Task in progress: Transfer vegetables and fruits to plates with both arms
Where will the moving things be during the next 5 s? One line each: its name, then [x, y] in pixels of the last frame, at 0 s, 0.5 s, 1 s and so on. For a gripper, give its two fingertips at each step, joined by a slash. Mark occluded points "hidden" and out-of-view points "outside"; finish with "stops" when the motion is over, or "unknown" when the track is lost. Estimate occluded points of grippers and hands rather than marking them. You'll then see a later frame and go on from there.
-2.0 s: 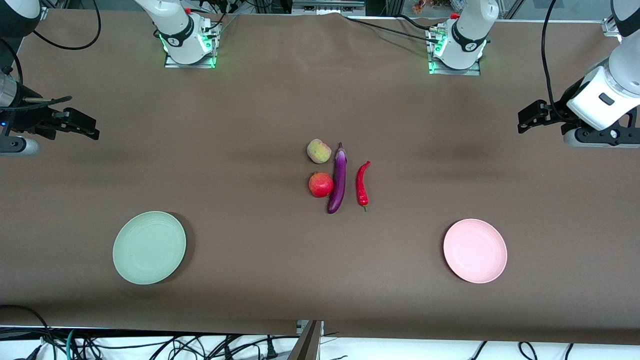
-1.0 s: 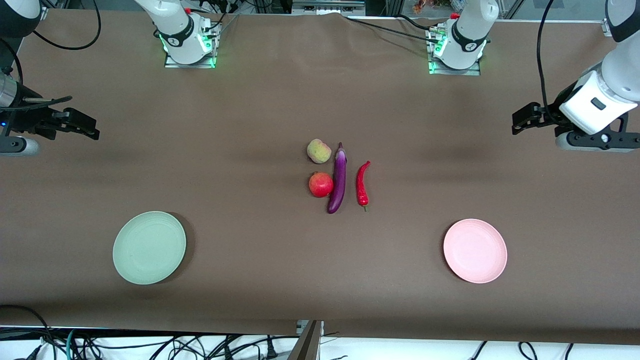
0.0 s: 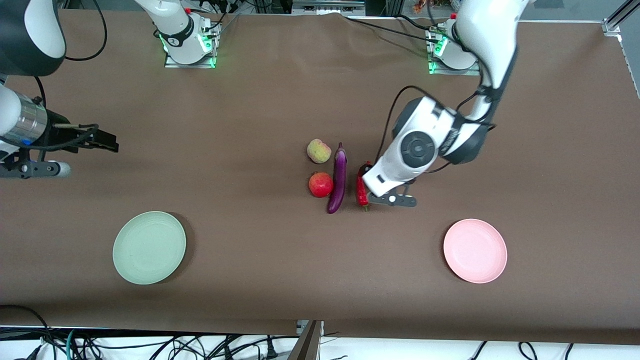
red chili pepper: [362, 185] hidden hidden hidden hidden hidden [465, 244] stops
yellow-green peach: [319, 151] [319, 151] [319, 151] [319, 151] [319, 151] [319, 151] hidden hidden [176, 195] [147, 212] [146, 230]
robot's left gripper: [367, 177]/[395, 180] [351, 187]/[376, 189] [356, 186]/[366, 187] [386, 196]/[393, 196] [461, 221]/[468, 222] [464, 240]/[471, 242] [455, 240]/[476, 247] [448, 229]/[477, 240] [398, 191]/[424, 204] [344, 164]/[369, 175] [329, 161]/[349, 167]
robot's right gripper: [79, 150]/[115, 150] [127, 170]/[161, 170] [184, 175]/[214, 173] [249, 167]/[277, 168] [285, 161]/[312, 164] [304, 157]/[330, 160] [309, 155]/[331, 157] [292, 165]/[312, 165] [198, 193]/[219, 190] [133, 223]/[154, 216] [132, 241]/[152, 233]

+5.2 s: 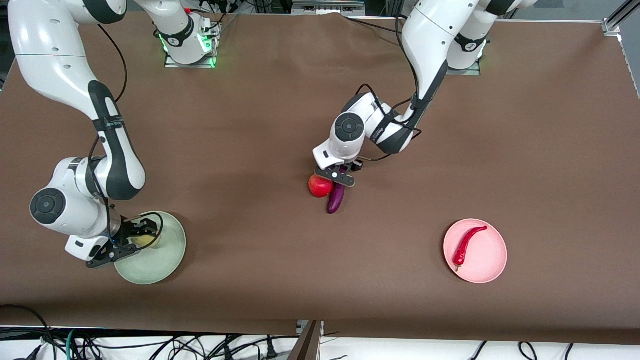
purple eggplant: [338, 180] [368, 193] [427, 214] [485, 237] [499, 246] [487, 245] stops
round red fruit: [320, 184] [313, 180] [317, 181] [316, 179] [316, 180] [316, 180] [279, 201] [205, 223] [169, 235] [170, 239] [169, 240]
robot's left gripper: [333, 163]/[346, 168] [361, 175]/[370, 177] [422, 192]/[434, 194] [491, 218]/[503, 222] [493, 230]/[504, 234] [482, 227]/[496, 232] [479, 226]/[507, 238] [491, 204]/[525, 215] [488, 157]/[526, 164] [533, 131]/[576, 137] [538, 129]/[580, 133]
robot's right gripper: [128, 243]/[153, 234] [162, 240]/[190, 231] [233, 208]/[259, 208] [295, 183]/[321, 186] [301, 179]/[327, 181] [304, 181]/[326, 182] [277, 199]/[299, 199] [171, 237]/[195, 231] [153, 241]/[177, 234] [142, 247]/[172, 239] [114, 213]/[149, 204]

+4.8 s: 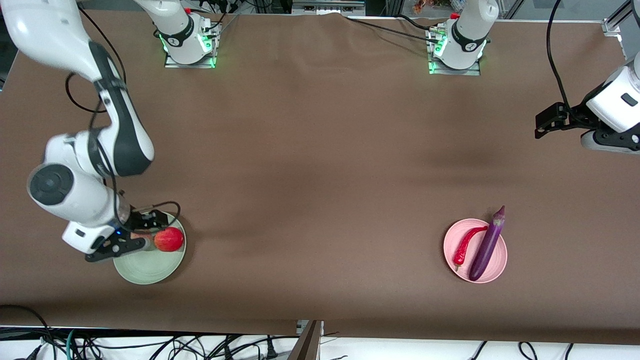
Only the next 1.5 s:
robot's right gripper: [128, 236]/[160, 227] [98, 184]/[137, 176] [84, 139]/[124, 136] [67, 117]/[111, 115]

